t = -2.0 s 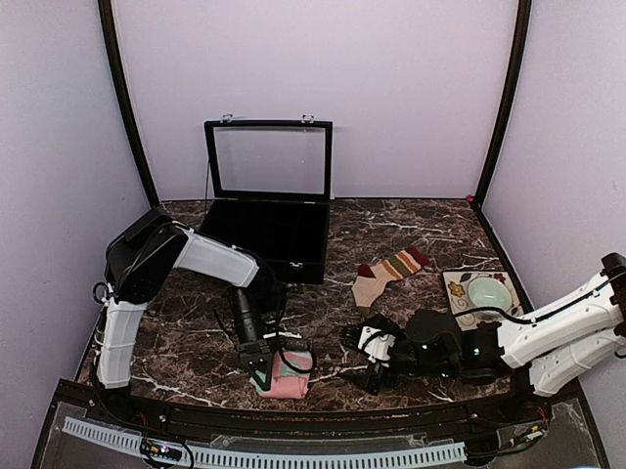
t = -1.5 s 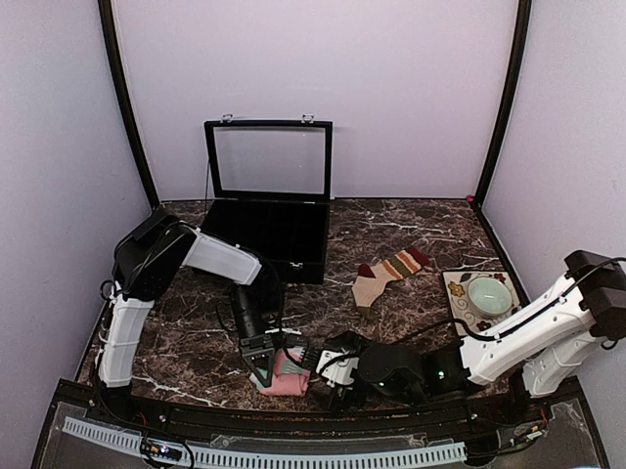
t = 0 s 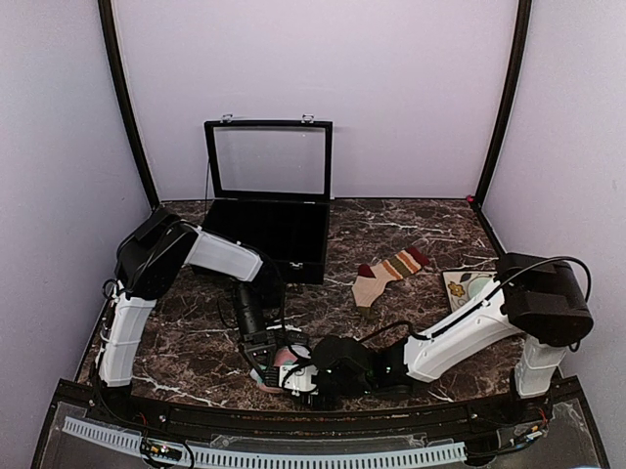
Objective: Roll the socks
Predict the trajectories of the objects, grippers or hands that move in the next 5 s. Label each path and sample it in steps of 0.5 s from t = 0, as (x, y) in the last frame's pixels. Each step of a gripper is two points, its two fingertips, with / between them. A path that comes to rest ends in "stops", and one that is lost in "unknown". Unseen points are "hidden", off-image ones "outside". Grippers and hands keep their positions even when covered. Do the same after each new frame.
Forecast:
pink and mint sock: (280, 369) (283, 366) (287, 368) (299, 359) (303, 360) (311, 359) (321, 358) (329, 357) (325, 357) (321, 358) (312, 356)
robot's left gripper: (266, 380)/(267, 380) (261, 363)/(267, 370) (237, 279)/(248, 303) (282, 346)/(272, 370) (294, 350)/(282, 374) (295, 357)/(294, 359) (308, 359)/(306, 363) (310, 360)/(308, 363) (310, 365)/(309, 368) (309, 368)/(308, 370) (291, 353)/(287, 361)
robot's right gripper: (285, 394)/(286, 374) (287, 384)/(287, 380) (298, 380)/(299, 376) (307, 368)/(308, 365) (307, 367)/(308, 365) (310, 366)/(314, 359) (342, 368)/(363, 339) (364, 362)/(384, 322) (332, 398)/(333, 364) (325, 382)/(323, 358) (312, 372)/(312, 363)

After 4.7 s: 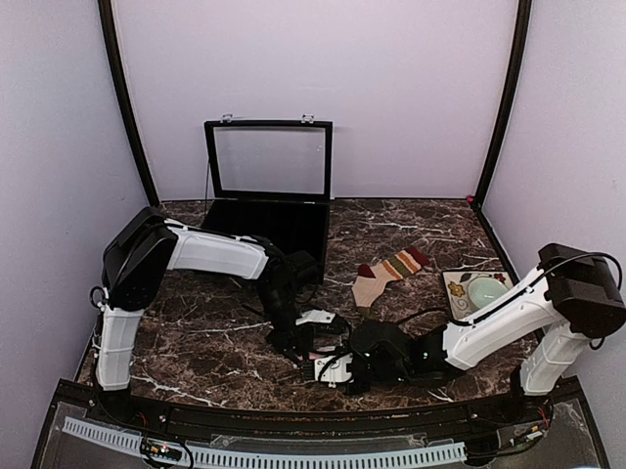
pink and mint sock: (320, 357) (305, 356) (307, 353) (312, 352) (320, 351) (322, 348) (315, 327) (303, 294) (293, 278) (289, 279) (277, 269)
robot's left gripper: (308, 364)/(304, 369) (275, 351)/(272, 360) (276, 339)/(269, 356) (309, 335)/(293, 373) (313, 342)/(306, 360) (316, 348)/(314, 354) (305, 322)/(303, 326) (294, 293)/(291, 297) (285, 275)/(282, 278) (280, 275)/(276, 278) (240, 198)/(247, 237)
robot's right gripper: (320, 370)/(320, 362) (306, 371)/(307, 364) (309, 362)/(310, 358) (314, 356)/(315, 353) (319, 354)/(320, 352) (330, 354)/(339, 339) (347, 303)/(368, 279) (344, 253)/(367, 236) (300, 270)/(311, 243) (287, 265)/(288, 262) (291, 267)/(293, 264)

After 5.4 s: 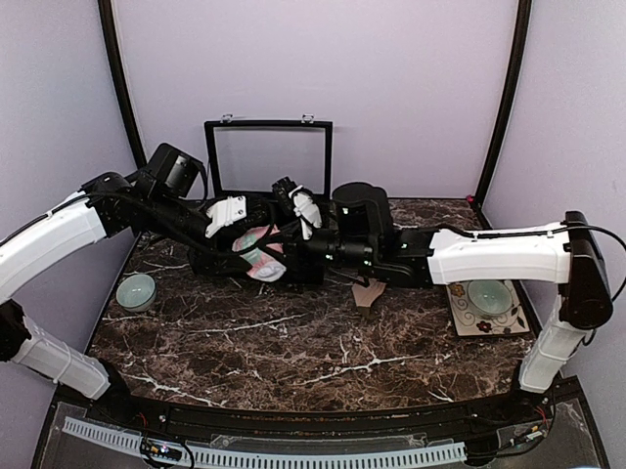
pink and mint sock: (261, 253) (252, 268) (248, 272) (246, 273) (244, 275) (245, 274) (248, 272) (257, 270) (269, 268) (250, 247) (239, 248)
robot's left gripper: (249, 234)/(251, 268) (246, 245)/(247, 283) (244, 250)/(245, 281) (245, 243)/(249, 280) (243, 267)/(244, 273) (253, 274)/(251, 282) (254, 268)/(243, 292) (253, 265)/(243, 294) (237, 250)/(233, 283) (241, 222)/(248, 260) (243, 233)/(247, 256)
robot's right gripper: (260, 243)/(263, 240) (250, 254)/(254, 252) (245, 257)/(249, 255) (239, 252)/(243, 250) (238, 263)/(241, 261) (239, 269)/(246, 254) (238, 263)/(239, 259) (243, 264)/(245, 259) (264, 259)/(267, 254) (243, 236)/(248, 232) (236, 235)/(241, 232)

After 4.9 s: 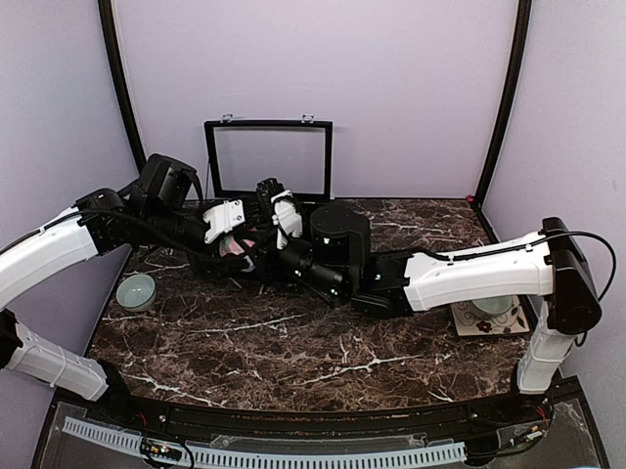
pink and mint sock: (238, 249) (243, 244) (239, 247) (236, 249) (235, 246) (234, 243) (237, 245) (244, 251) (251, 257) (240, 256) (236, 261)
robot's left gripper: (242, 228)/(249, 263) (245, 242)/(246, 249) (243, 256)/(240, 265) (246, 246)/(242, 272) (237, 231)/(238, 261) (232, 233)/(232, 265) (238, 227)/(243, 257) (235, 230)/(239, 266) (238, 231)/(242, 263) (242, 237)/(245, 260) (242, 243)/(245, 267)
robot's right gripper: (236, 235)/(241, 232) (235, 238)/(249, 230) (230, 240)/(235, 228) (240, 235)/(242, 233) (235, 231)/(238, 229) (239, 233)/(243, 231) (235, 236)/(239, 234) (248, 246)/(251, 245) (256, 249)/(259, 248) (242, 249)/(245, 247) (236, 253)/(238, 251)

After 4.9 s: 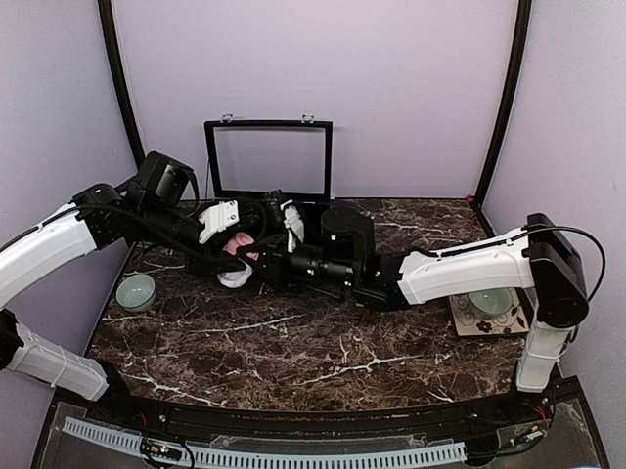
pink and mint sock: (237, 260) (232, 269) (222, 221) (224, 186) (228, 194) (231, 194) (233, 194) (229, 203) stops
robot's left gripper: (241, 240)/(245, 266) (240, 262)/(240, 267) (220, 201)/(223, 205) (223, 178)/(226, 181) (228, 188)/(231, 191) (229, 188)/(233, 191) (230, 189)/(233, 192) (224, 204)/(227, 206) (221, 205)/(237, 215) (222, 203)/(237, 214) (229, 180)/(239, 187)
robot's right gripper: (238, 253)/(240, 251) (236, 260)/(240, 256) (261, 226)/(276, 214) (282, 241)/(297, 230) (292, 241)/(304, 233) (292, 241)/(302, 235) (292, 243)/(302, 237) (292, 244)/(301, 238) (293, 244)/(301, 239) (294, 248)/(303, 242) (298, 252)/(307, 248)

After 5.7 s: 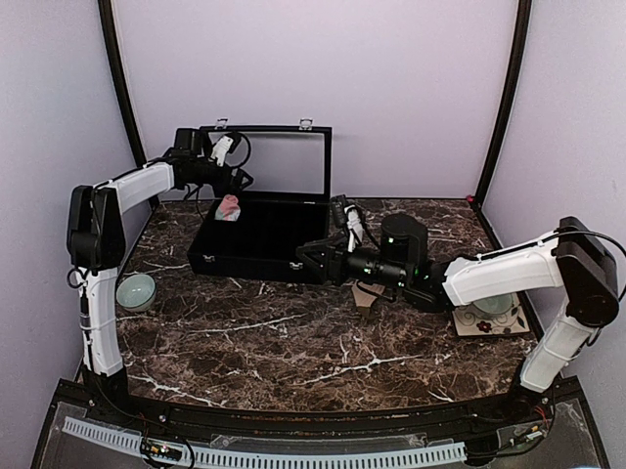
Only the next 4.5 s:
striped beige sock: (385, 277) (385, 277) (385, 277) (385, 277) (385, 277) (385, 276) (385, 275) (386, 269) (390, 230) (344, 266)
robot's left gripper: (231, 169)/(253, 181) (248, 183)/(270, 196) (253, 181)/(272, 194) (260, 189)/(272, 202) (263, 261)/(264, 281) (248, 266)/(247, 290) (245, 266)/(247, 289) (244, 264)/(246, 287) (229, 260)/(236, 280) (228, 257)/(236, 276)
robot's right gripper: (298, 251)/(305, 247) (299, 250)/(305, 247) (301, 252)/(308, 249) (341, 240)/(356, 239) (408, 249)/(421, 253) (415, 262)/(426, 265) (416, 255)/(424, 258) (418, 255)/(421, 256) (403, 197)/(403, 197) (346, 238)/(346, 238)

